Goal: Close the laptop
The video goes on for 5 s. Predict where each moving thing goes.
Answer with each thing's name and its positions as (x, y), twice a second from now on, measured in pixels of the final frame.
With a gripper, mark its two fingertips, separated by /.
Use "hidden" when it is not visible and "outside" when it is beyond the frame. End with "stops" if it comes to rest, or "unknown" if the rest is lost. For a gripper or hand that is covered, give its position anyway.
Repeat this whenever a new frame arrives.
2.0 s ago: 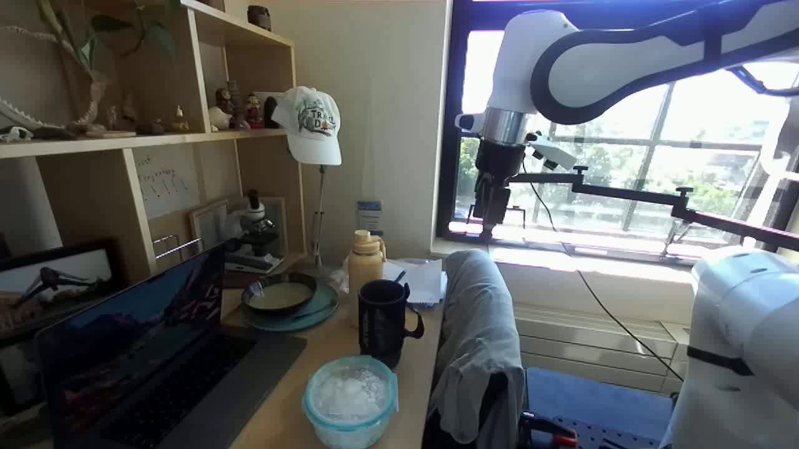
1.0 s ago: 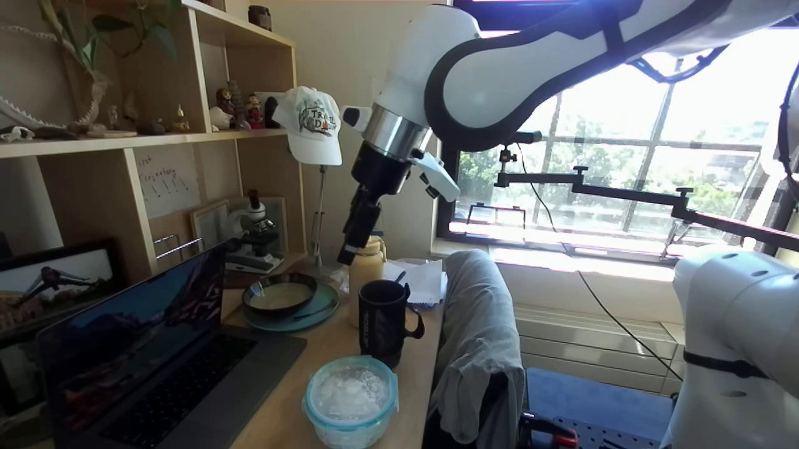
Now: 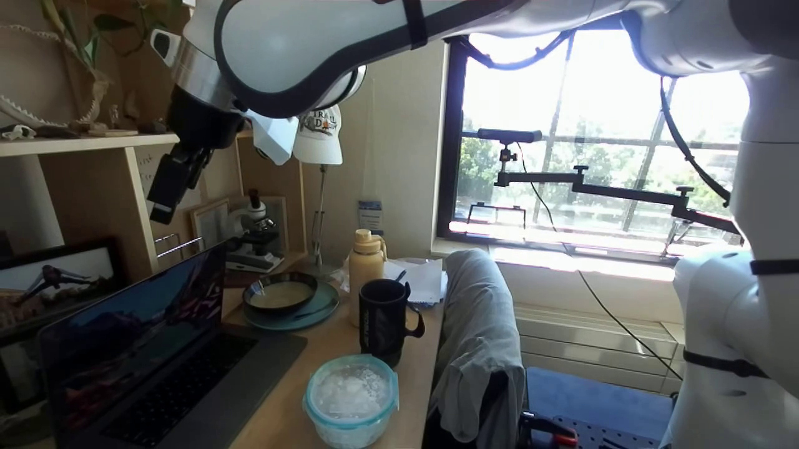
gripper: (184, 186)/(161, 218) (178, 184)/(153, 216) (150, 213)/(123, 249) (120, 242)/(79, 277) (101, 266)/(52, 302) (96, 284)/(43, 323) (96, 287)/(37, 324) (95, 285)/(31, 319) (91, 282)/(22, 313) (113, 300)/(49, 334) (134, 307)/(74, 342)

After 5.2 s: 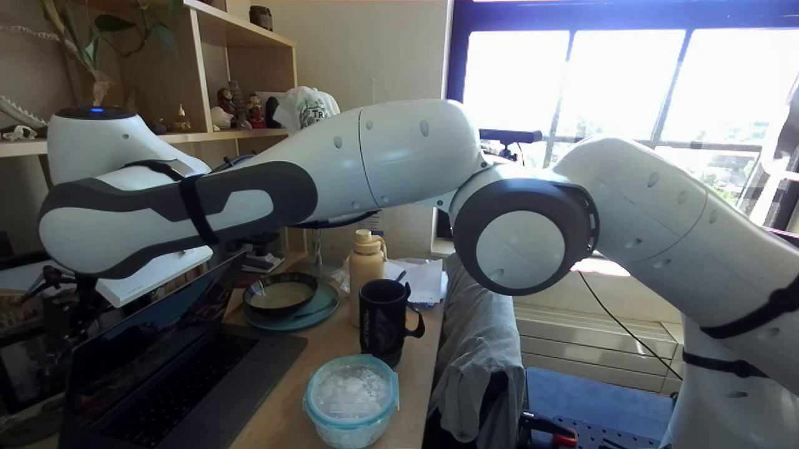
dark gray laptop: (175, 372) (182, 376) (188, 382) (189, 388) (188, 392) (188, 394) stops
gripper: (141, 311)/(83, 345) (154, 324)/(99, 360) (174, 345)/(122, 382) (194, 358)/(146, 397) (209, 371)/(165, 411) (219, 383)/(176, 424) (222, 388)/(180, 430) (226, 395)/(185, 438) (231, 402)/(191, 446) (209, 372)/(165, 413) (170, 299)/(121, 334)

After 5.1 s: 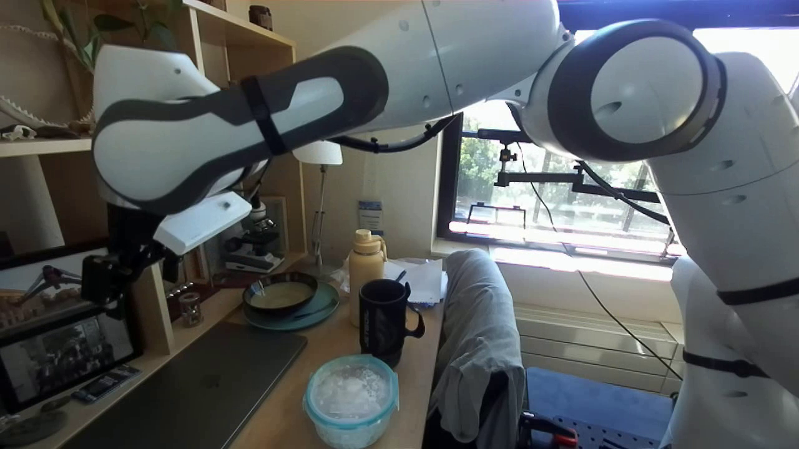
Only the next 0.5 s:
gripper: (166, 279)/(116, 313) (167, 214)/(117, 241)

